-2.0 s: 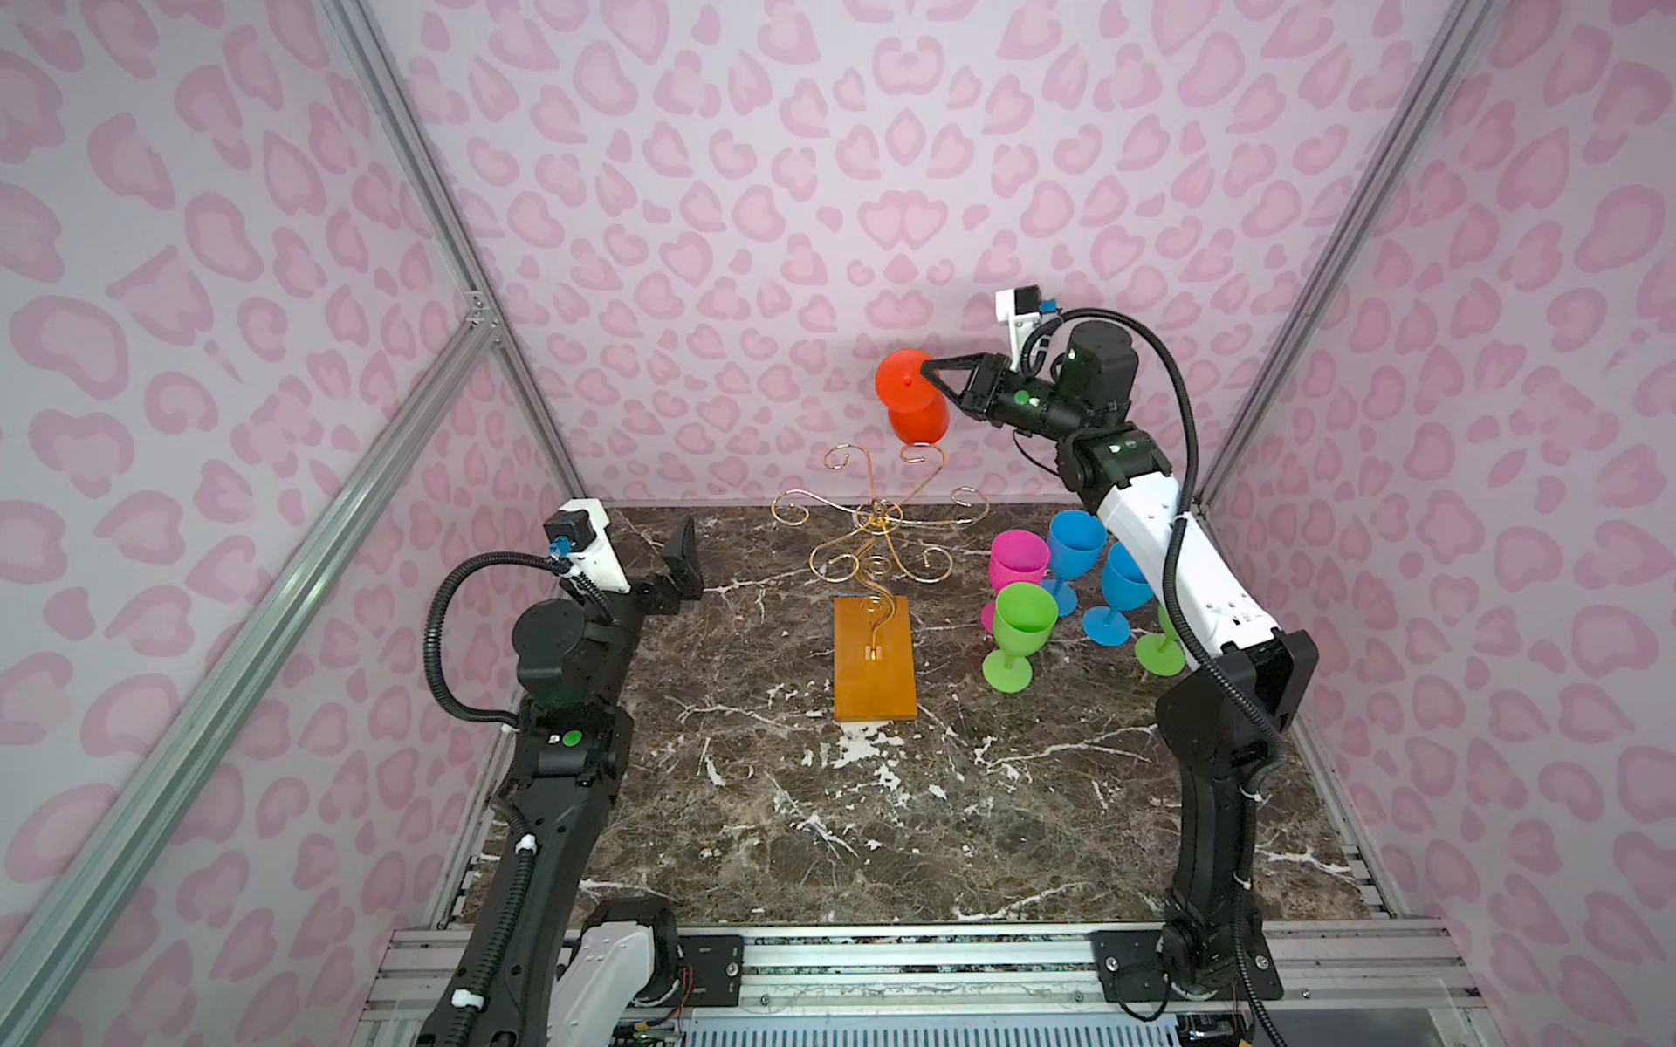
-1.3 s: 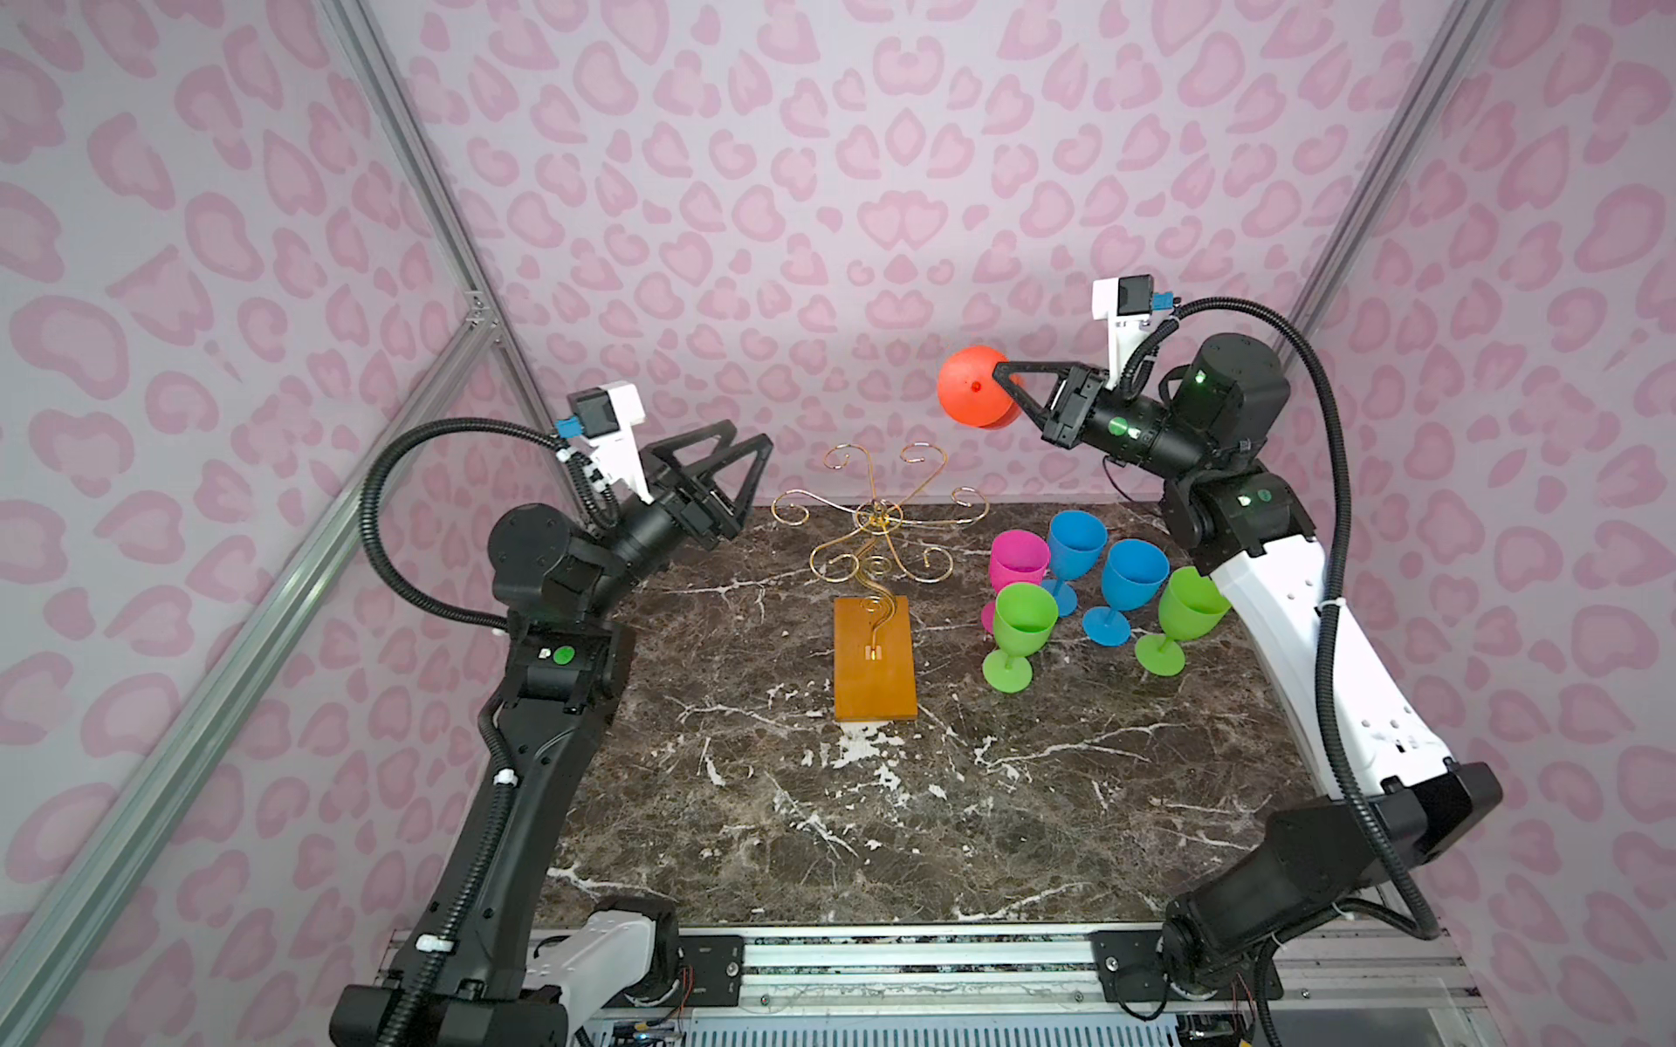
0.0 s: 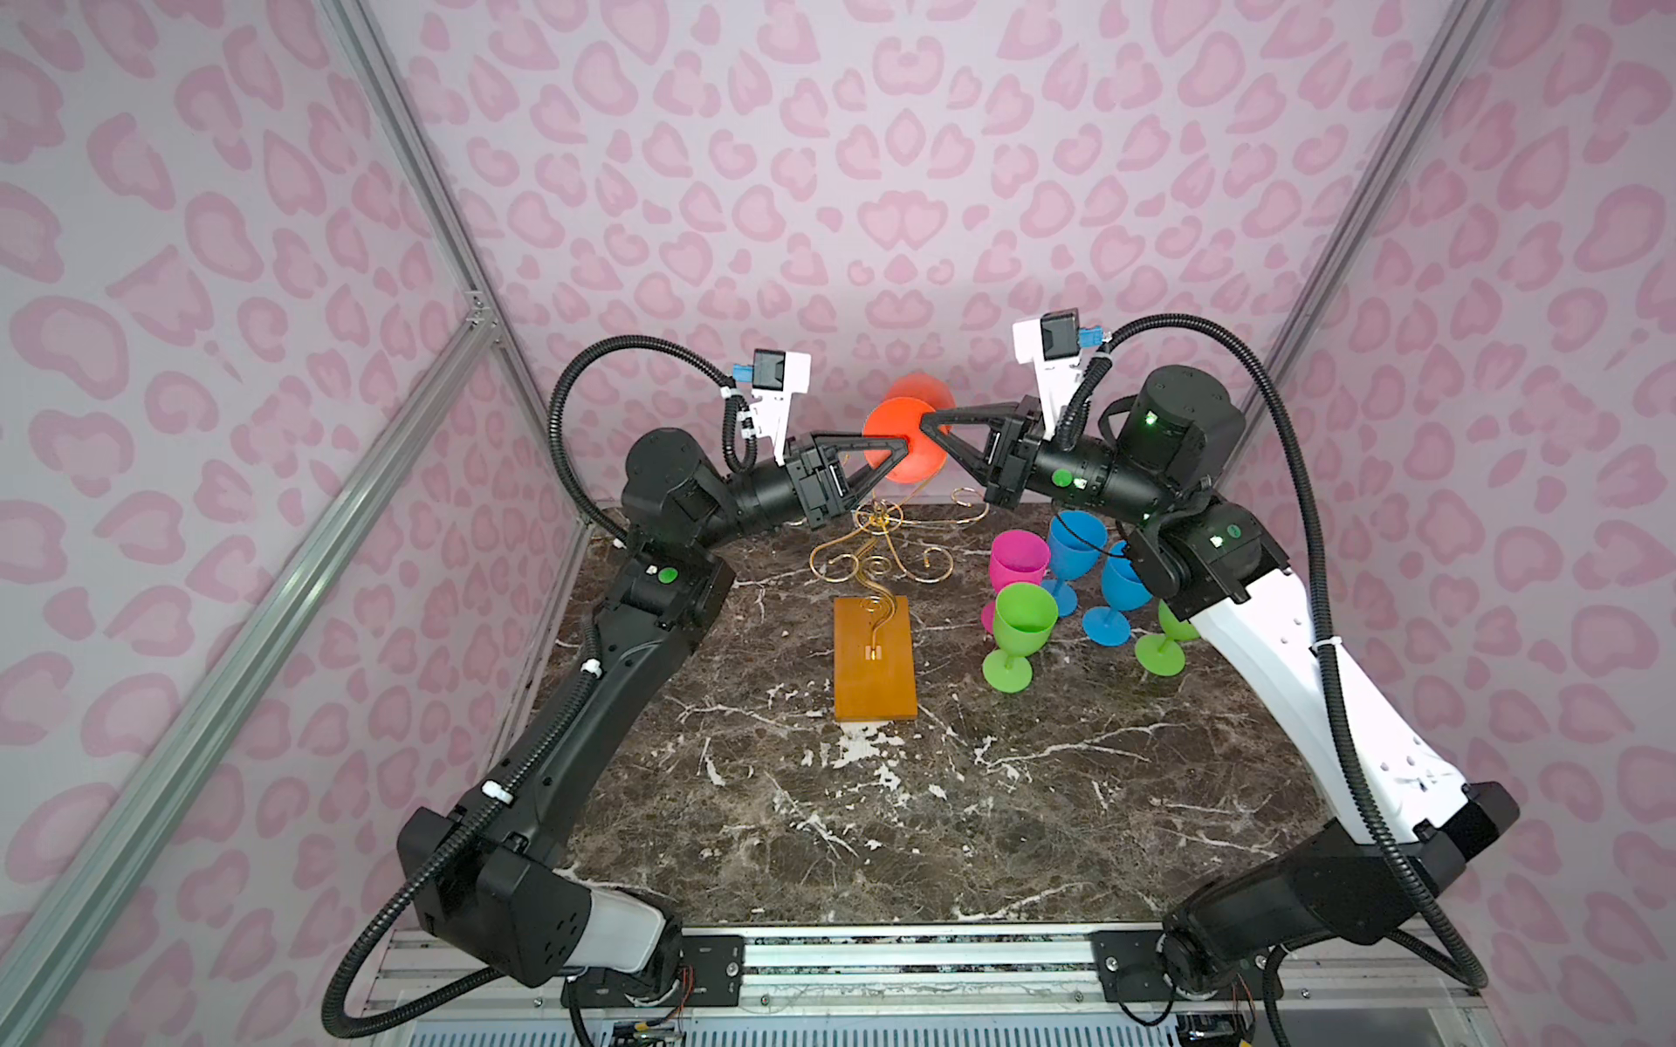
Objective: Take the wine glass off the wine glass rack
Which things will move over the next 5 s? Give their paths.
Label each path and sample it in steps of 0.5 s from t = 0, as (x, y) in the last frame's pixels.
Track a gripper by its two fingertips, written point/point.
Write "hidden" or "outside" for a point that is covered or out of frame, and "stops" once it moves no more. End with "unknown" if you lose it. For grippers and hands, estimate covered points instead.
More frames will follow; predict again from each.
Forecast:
red wine glass: (909, 432) (909, 432) (896, 390) (896, 390) (896, 390) (899, 396) (928, 388) (980, 387) (986, 432) (956, 482) (937, 496)
robot's left gripper: (903, 444)/(908, 449) (907, 442)/(907, 442) (891, 394)/(892, 393) (885, 389)/(885, 388) (884, 387)/(883, 385) (889, 391)/(889, 390) (892, 397)/(891, 391) (879, 390)/(883, 381) (863, 396)/(897, 436) (886, 413)/(908, 457) (896, 430)/(906, 453)
robot's right gripper: (923, 421)/(924, 420) (929, 423)/(934, 418) (956, 496)/(1006, 458) (917, 462)/(982, 412) (884, 433)/(950, 384) (872, 424)/(940, 374) (880, 429)/(935, 387) (945, 402)/(998, 375) (957, 465)/(1003, 438) (929, 518)/(970, 490) (910, 537)/(949, 508)

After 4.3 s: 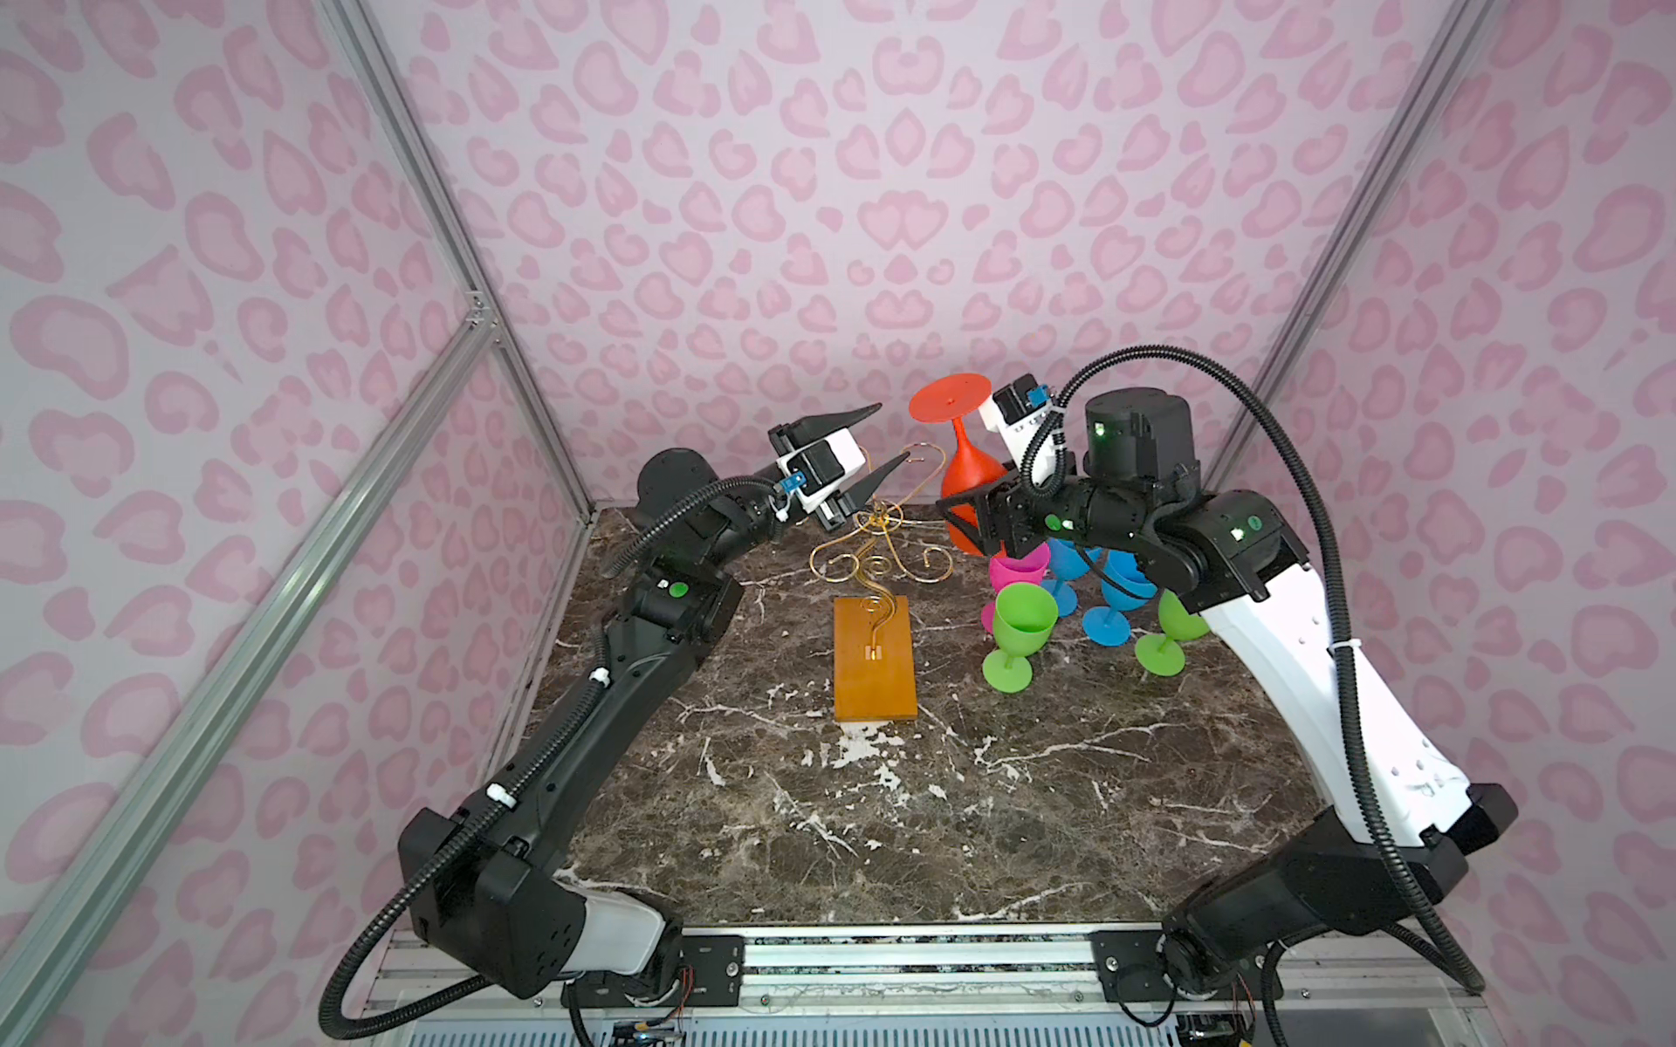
red wine glass: (969, 474) (938, 495) (935, 499) (936, 478) (929, 451) (928, 449) (927, 452) (932, 503) (947, 605) (961, 726) (997, 751)
robot's left gripper: (880, 407)/(906, 452) (892, 422)/(908, 456) (896, 437)/(898, 440) (868, 410)/(871, 414) (831, 393)/(834, 396) (833, 400)/(836, 402) (832, 404)/(834, 406) (765, 400)/(834, 440) (612, 467)/(691, 465) (596, 496)/(671, 487) (590, 504)/(665, 493)
robot's right gripper: (940, 506)/(982, 478) (915, 530)/(954, 501) (908, 537)/(946, 509) (929, 536)/(982, 497) (1005, 536)/(1047, 503) (1007, 491)/(1036, 473) (961, 460)/(963, 459) (991, 458)/(993, 457) (1016, 568)/(1018, 565) (988, 706)/(989, 703) (1035, 740)/(1037, 738)

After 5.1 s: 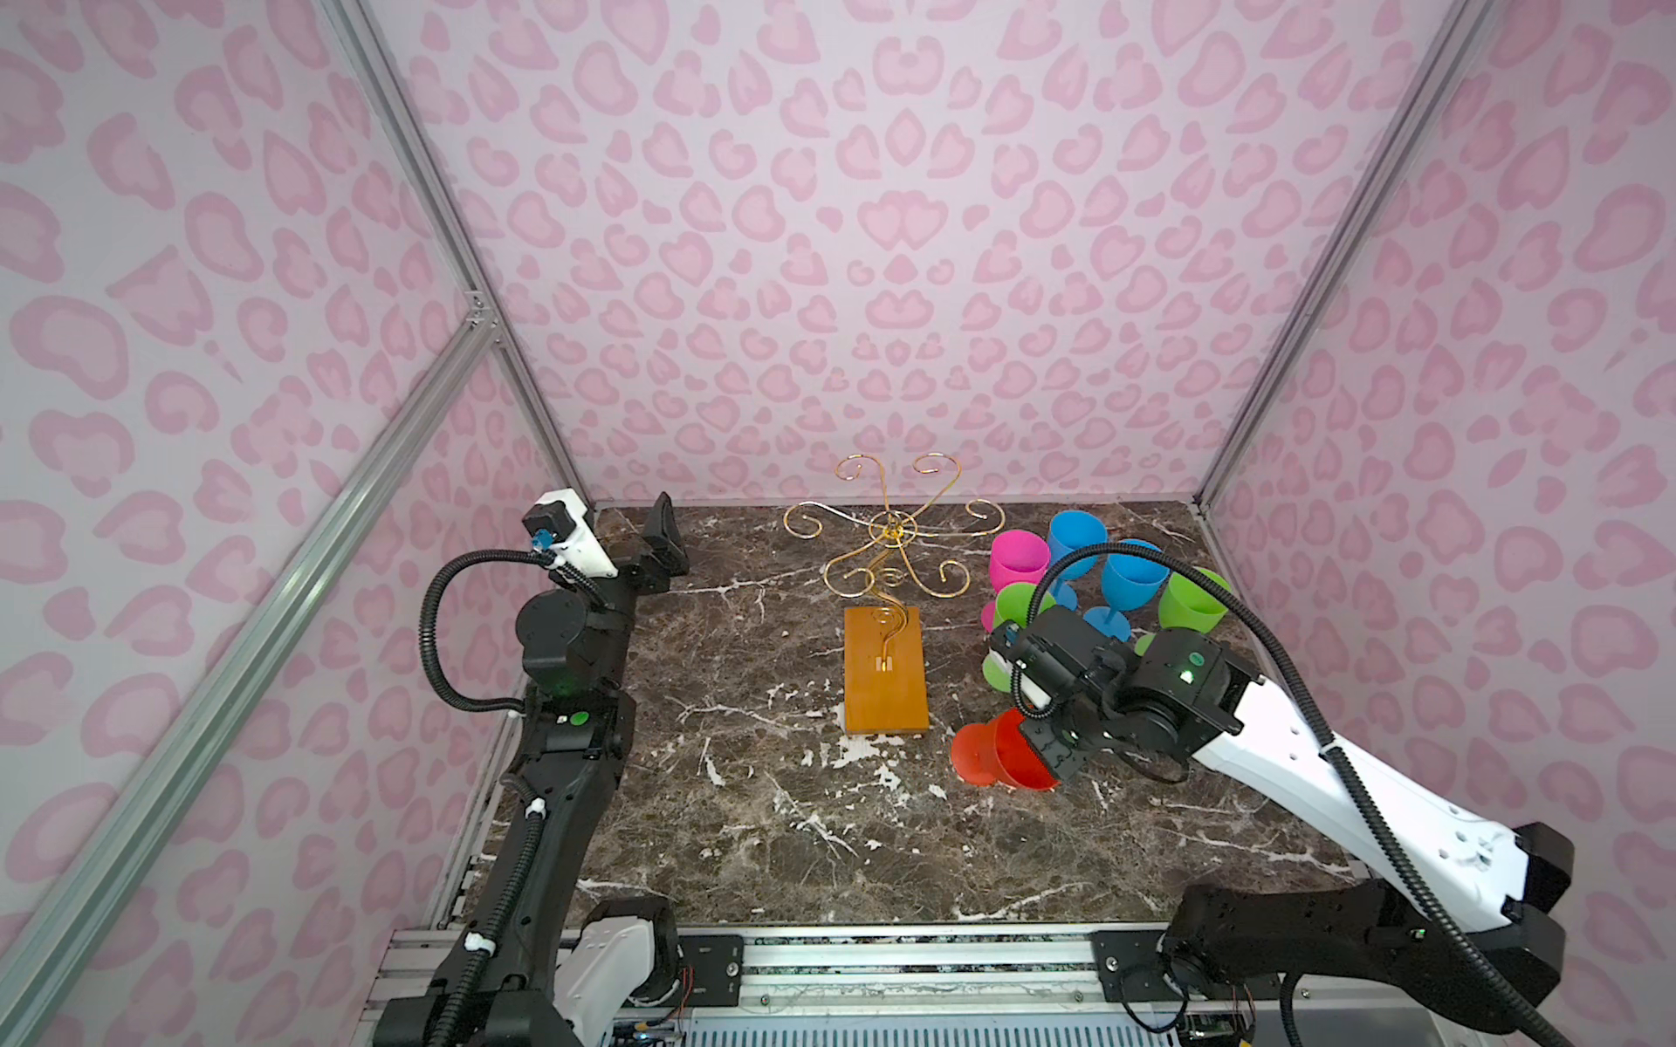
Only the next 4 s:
robot's left gripper: (590, 507)/(665, 496) (589, 514)/(663, 503) (587, 517)/(661, 506) (588, 528)/(662, 517) (621, 588)/(695, 585) (647, 657)/(716, 653) (647, 670)/(715, 666) (652, 655)/(717, 653) (656, 641)/(720, 641)
robot's right gripper: (1043, 730)/(1045, 728) (1027, 726)/(1030, 725) (1013, 730)/(1028, 717) (1046, 670)/(1084, 652) (1084, 637)/(1154, 634) (1090, 644)/(1161, 646) stops

